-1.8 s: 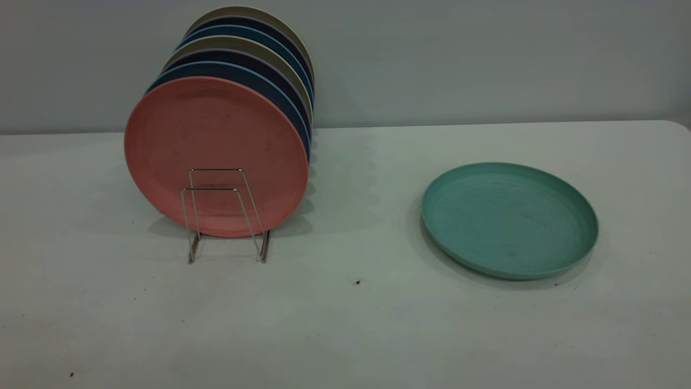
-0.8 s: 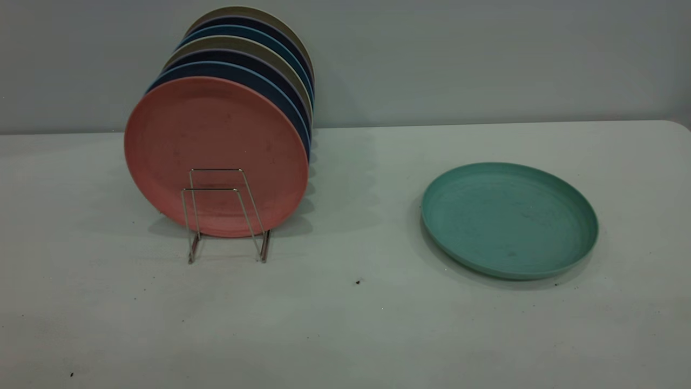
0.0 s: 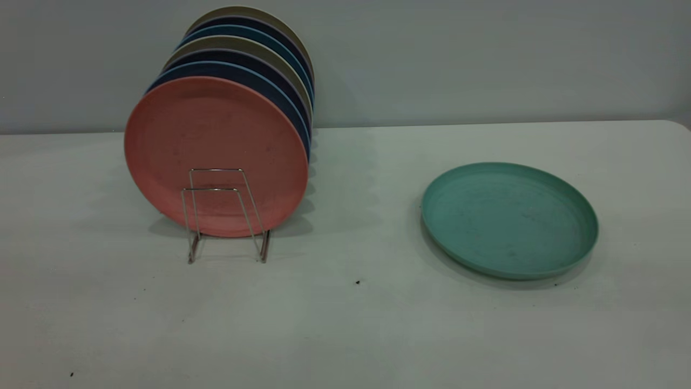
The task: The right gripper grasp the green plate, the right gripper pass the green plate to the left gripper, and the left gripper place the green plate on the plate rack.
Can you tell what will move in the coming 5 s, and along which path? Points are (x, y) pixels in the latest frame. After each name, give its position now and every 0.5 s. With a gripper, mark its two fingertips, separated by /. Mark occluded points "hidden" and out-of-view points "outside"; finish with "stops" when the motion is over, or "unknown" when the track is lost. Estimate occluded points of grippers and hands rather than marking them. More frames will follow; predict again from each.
green plate: (510, 220) (510, 220) (510, 220) (510, 220) (497, 220) (490, 205) (476, 186) (377, 199) (296, 195) (235, 204) (223, 184)
robot's left gripper: outside outside outside outside outside outside (108, 125)/(141, 103) (185, 185)/(212, 162) (195, 189)/(218, 167) (181, 191)/(187, 188) (203, 167)/(203, 175)
robot's right gripper: outside (605, 114)/(646, 120) (565, 194)/(592, 208) (586, 211)/(611, 225) (543, 226)/(556, 232) (596, 185)/(596, 185) (543, 153)/(544, 153) (446, 156)/(447, 156) (356, 140)/(358, 140) (401, 138)/(435, 145) (531, 150)/(561, 157)

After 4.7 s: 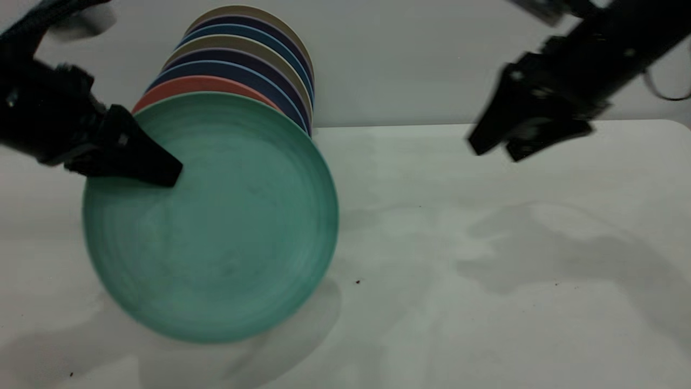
green plate: (211, 217) (233, 158) (221, 94) (172, 82) (178, 114) (188, 149) (206, 172) stops
robot's left gripper: (171, 174)/(176, 175) (236, 102)/(236, 111) (227, 14)/(227, 23) (169, 9)/(170, 18) (181, 51)/(180, 60) (195, 95)/(194, 103) (198, 90)/(195, 122) (201, 11)/(207, 44) (95, 76)/(135, 70) outside outside
robot's right gripper: (471, 148)/(505, 155) (540, 149)/(570, 156) (541, 150)/(571, 157) (541, 151)/(571, 158) (541, 158)/(570, 164) (541, 158)/(570, 164) (541, 158)/(570, 164) (519, 136)/(547, 146) (479, 168)/(513, 164) outside outside

